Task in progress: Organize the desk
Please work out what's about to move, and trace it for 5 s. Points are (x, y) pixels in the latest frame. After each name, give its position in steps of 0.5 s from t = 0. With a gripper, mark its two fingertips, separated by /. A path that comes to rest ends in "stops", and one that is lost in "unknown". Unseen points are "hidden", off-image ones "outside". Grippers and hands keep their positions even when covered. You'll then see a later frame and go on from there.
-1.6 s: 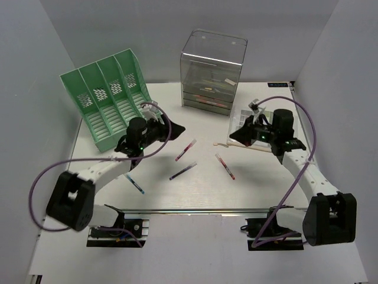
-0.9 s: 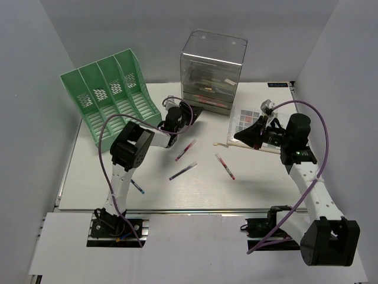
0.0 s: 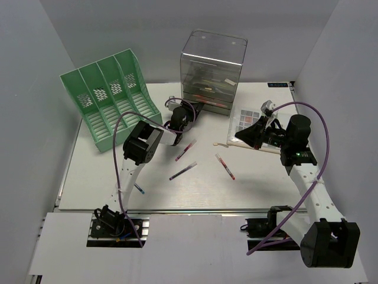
clear bottom drawer: (208, 102) (207, 106) (205, 109) (204, 112) stops
red pen: (225, 167) (225, 167) (225, 167) (225, 167) (225, 167) (225, 167) (225, 167) (225, 167) (220, 149) (212, 116) hidden
robot's left gripper: (202, 106)/(203, 103) (203, 104)/(203, 103) (202, 106)/(202, 106) (197, 116)/(198, 114) (199, 119)/(202, 113) (187, 119)/(189, 118) (136, 134)/(155, 136) (131, 134)/(151, 137) stops
robot's right gripper: (235, 134)/(235, 133) (235, 133)/(236, 133) (235, 134)/(236, 133) (234, 135)/(236, 133) (233, 141)/(236, 136) (228, 145)/(231, 141) (220, 159)/(225, 152) (221, 167)/(226, 160) (223, 164)/(223, 164) (207, 112)/(207, 112) (202, 103)/(202, 103)

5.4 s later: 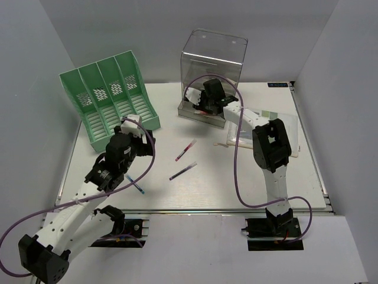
blue pen: (134, 183) (134, 183) (134, 183) (134, 183) (135, 182) (136, 183) (157, 157) (187, 114) (198, 107) (202, 108) (203, 108)
robot's left gripper: (135, 136)/(154, 139) (143, 159)/(153, 156) (132, 180)/(142, 173) (131, 188)/(139, 181) (132, 184)/(136, 180) (134, 182)/(135, 181) (155, 153)/(157, 153) (189, 113)/(190, 114) (199, 103)/(200, 105) (199, 96)/(201, 104) (194, 95)/(199, 101)
robot's right gripper: (205, 107)/(207, 101) (206, 131)/(206, 131) (216, 147)/(219, 142) (220, 145)/(223, 140) (222, 144)/(226, 139) (224, 142)/(227, 138) (225, 142)/(228, 137) (231, 138)/(235, 133) (237, 134)/(241, 130) (237, 134)/(242, 129) (228, 157)/(230, 149)

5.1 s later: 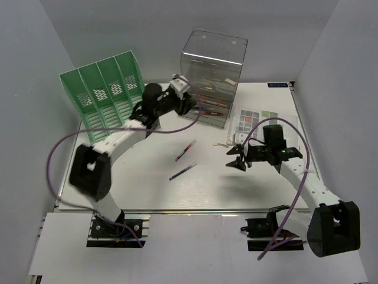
purple pen: (183, 171) (183, 171) (183, 171) (187, 169) (198, 153) (208, 121) (210, 110) stops
robot's left gripper: (191, 97)/(196, 102) (143, 128)/(161, 135) (129, 124)/(148, 128) (126, 124)/(146, 127) (125, 124)/(145, 127) (138, 126)/(155, 132) (152, 130)/(167, 139) (172, 143)/(177, 148) (182, 147)/(191, 153) (184, 144)/(192, 149) (186, 146)/(189, 148)
robot's right gripper: (225, 164)/(226, 154) (196, 167)/(192, 156) (189, 176)/(185, 168) (186, 170)/(186, 170) (199, 144)/(199, 144) (211, 103)/(211, 103) (212, 105)/(213, 101) (207, 117)/(207, 117) (223, 152)/(226, 145) (231, 145)/(234, 138) (233, 145)/(237, 138)

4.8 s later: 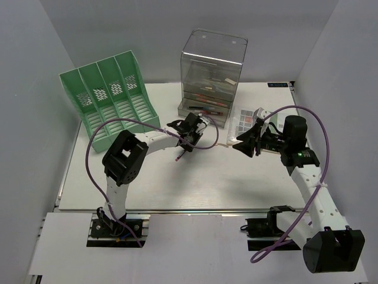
clear bottom drawer: (204, 112) (204, 112) (204, 112) (204, 112) (204, 112) (204, 112) (204, 112) (204, 112) (206, 107) (207, 105) (208, 103)
red pen: (208, 112) (208, 112) (208, 112) (208, 112) (208, 112) (208, 112) (208, 112) hidden hidden hidden (210, 103)
pink pen: (185, 150) (185, 151) (197, 128) (208, 110) (210, 109) (209, 117) (209, 120) (209, 120) hidden hidden (211, 108)
robot's left gripper: (186, 145)/(190, 148) (186, 149)/(187, 149) (201, 125)/(201, 125) (204, 106)/(204, 105) (208, 104)/(208, 100) (208, 105)/(208, 105) (182, 127)/(190, 128) (143, 123)/(163, 128) (139, 121)/(160, 126) (140, 122)/(160, 127) (142, 124)/(163, 129)
robot's right gripper: (233, 145)/(236, 138) (235, 144)/(238, 138) (237, 143)/(239, 137) (239, 140)/(242, 135) (240, 140)/(243, 135) (241, 143)/(242, 141) (226, 150)/(226, 150) (211, 123)/(211, 123) (213, 118)/(213, 118) (216, 109)/(216, 109) (209, 127)/(212, 119)

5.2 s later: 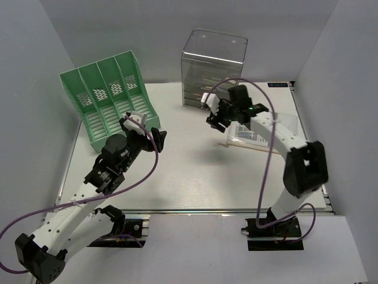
translucent document pouch: (263, 131) (263, 131) (263, 131) (263, 131) (265, 129) (267, 131) (264, 131) (255, 132) (242, 131) (238, 131) (235, 132)
robot's left gripper: (145, 124)/(165, 131) (148, 125)/(168, 132) (149, 125)/(168, 132) (149, 125)/(168, 132) (149, 125)/(169, 132) (150, 125)/(169, 133) (155, 126)/(173, 136) (175, 137)/(188, 150) (184, 140)/(194, 153) (193, 133)/(202, 145) (204, 133)/(209, 141)
robot's right gripper: (212, 127)/(216, 114) (244, 150)/(252, 135) (246, 150)/(253, 137) (248, 146)/(254, 135) (250, 142)/(252, 139) (253, 144)/(253, 144) (264, 130)/(264, 130) (265, 122)/(265, 122) (256, 114)/(256, 114) (250, 116)/(250, 116) (248, 120)/(248, 120)

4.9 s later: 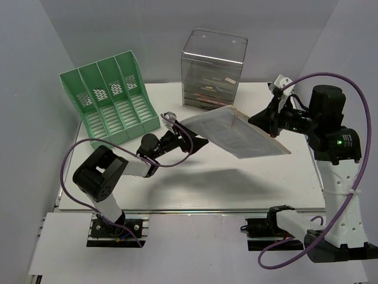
translucent document pouch: (235, 132) (232, 133) (223, 131) (210, 139) (201, 151) (201, 153) (201, 153) (204, 146) (196, 116) (172, 90) (158, 68)
robot's left gripper: (202, 132)/(208, 140) (208, 127)/(211, 133) (206, 135)/(206, 135) (192, 138)/(192, 138) (188, 147)/(188, 147) (188, 149)/(188, 149) (189, 147)/(189, 147) (186, 138)/(190, 147) (145, 120)/(165, 133) (124, 122)/(147, 130) (121, 128)/(143, 136)
robot's right gripper: (248, 119)/(248, 119) (248, 120)/(248, 120) (251, 115)/(253, 114) (254, 120)/(268, 102) (244, 139)/(249, 117) (232, 149)/(233, 128) (224, 147)/(225, 141) (226, 137)/(226, 137) (219, 113)/(219, 113) (192, 90)/(192, 90) (168, 71)/(168, 71)

